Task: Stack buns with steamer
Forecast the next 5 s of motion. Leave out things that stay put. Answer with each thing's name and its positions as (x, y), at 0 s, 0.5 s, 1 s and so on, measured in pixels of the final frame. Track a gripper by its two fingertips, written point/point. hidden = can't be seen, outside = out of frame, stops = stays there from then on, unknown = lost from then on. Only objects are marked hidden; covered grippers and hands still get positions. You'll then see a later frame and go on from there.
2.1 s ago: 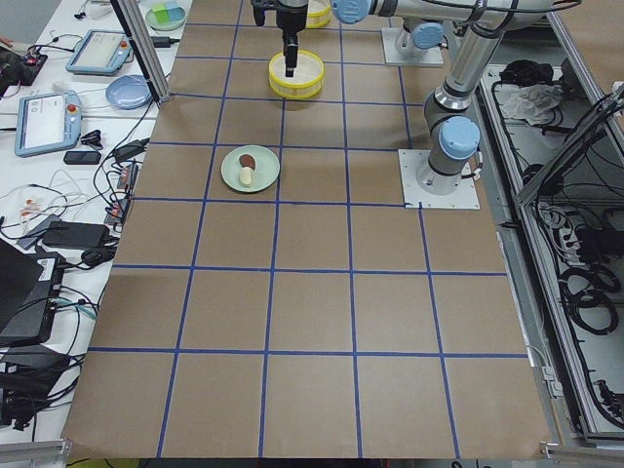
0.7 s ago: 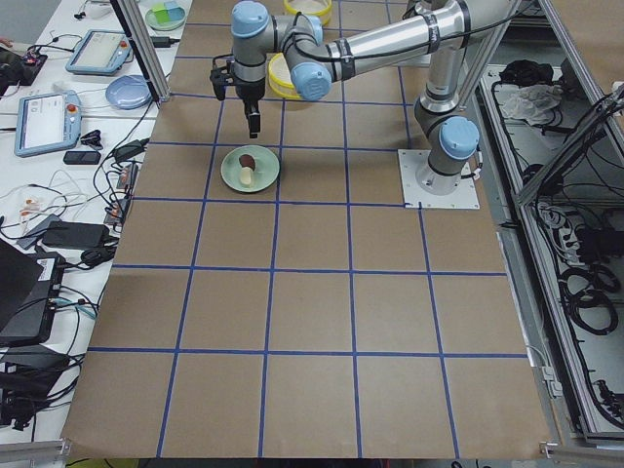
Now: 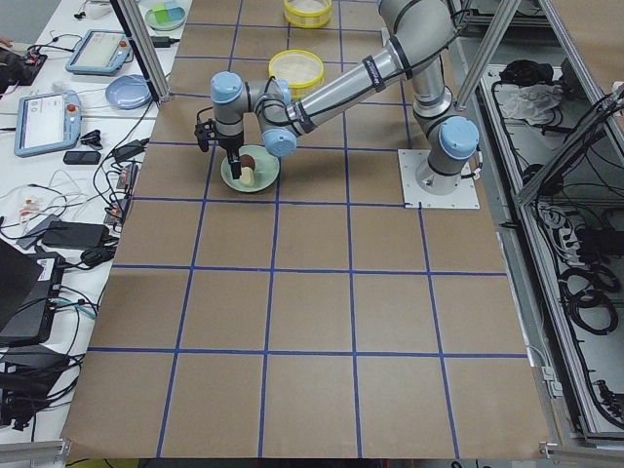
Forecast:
white bun: (246, 176) (246, 176) (246, 177) (246, 177) (246, 177) (242, 163) (245, 144) (261, 114) (277, 84) (288, 65) (287, 69)
yellow steamer tier: (307, 11) (307, 11) (307, 11) (307, 11) (307, 11) (309, 11) (310, 11) hidden hidden hidden (294, 16)
robot's left gripper: (236, 177)/(232, 156) (245, 180)/(239, 159) (247, 182)/(241, 161) (248, 183)/(243, 164) (246, 179)/(244, 171) (239, 170)/(239, 169) (242, 128)/(242, 127) (266, 78)/(266, 77) (282, 58)/(282, 56) (287, 62)/(283, 50) (290, 66)/(284, 47)

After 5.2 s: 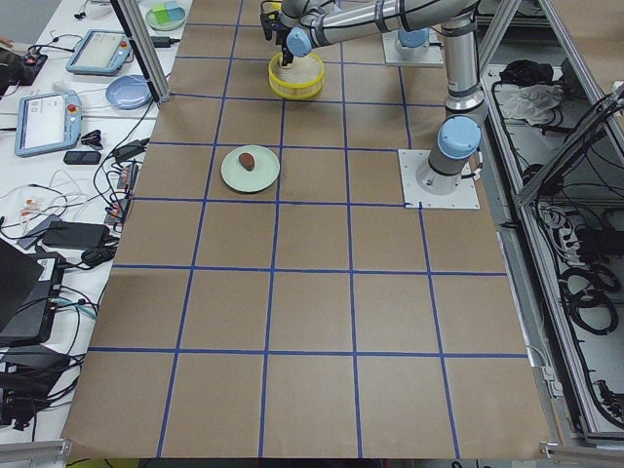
brown bun: (247, 161) (247, 161) (247, 161) (247, 161) (247, 161) (247, 161) (246, 161) (243, 160) (240, 154) (239, 139) (237, 124)
yellow steamer tier: (294, 16) (296, 27) (296, 37) (296, 46) (295, 56) stops
robot's left gripper: (285, 66)/(279, 47) (256, 81)/(251, 60) (239, 130)/(234, 108) (243, 165)/(239, 143) (247, 173)/(242, 152) (251, 177)/(245, 157) (253, 175)/(248, 155) (254, 168)/(249, 150) (253, 165)/(252, 158) (247, 153)/(247, 152) (250, 129)/(250, 129)
robot's right gripper: outside (292, 7)/(292, 6) (291, 33)/(291, 32) (290, 42)/(290, 41) (291, 44)/(291, 43) (292, 46)/(291, 44) (291, 47)/(289, 39) (284, 20)/(281, 5) outside outside outside

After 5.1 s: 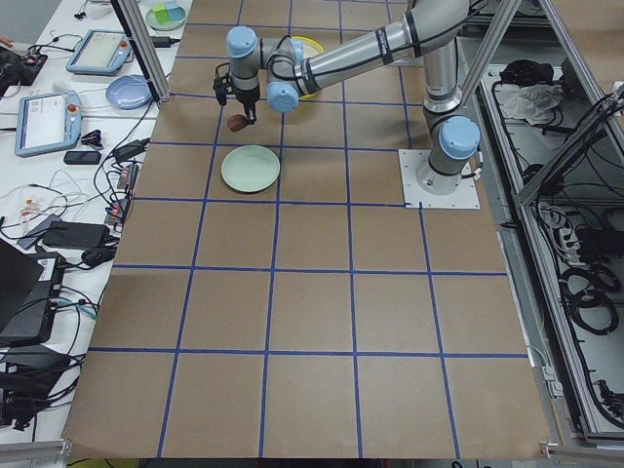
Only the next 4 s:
brown bun: (237, 123) (261, 78) (279, 50) (285, 58) stops
robot's left gripper: (252, 125)/(252, 124) (276, 70)/(276, 70) (292, 54)/(292, 53) (300, 59)/(299, 56) (298, 61)/(295, 45) (269, 80)/(267, 62) (269, 83)/(267, 63) (275, 79)/(273, 59) (276, 83)/(273, 63)

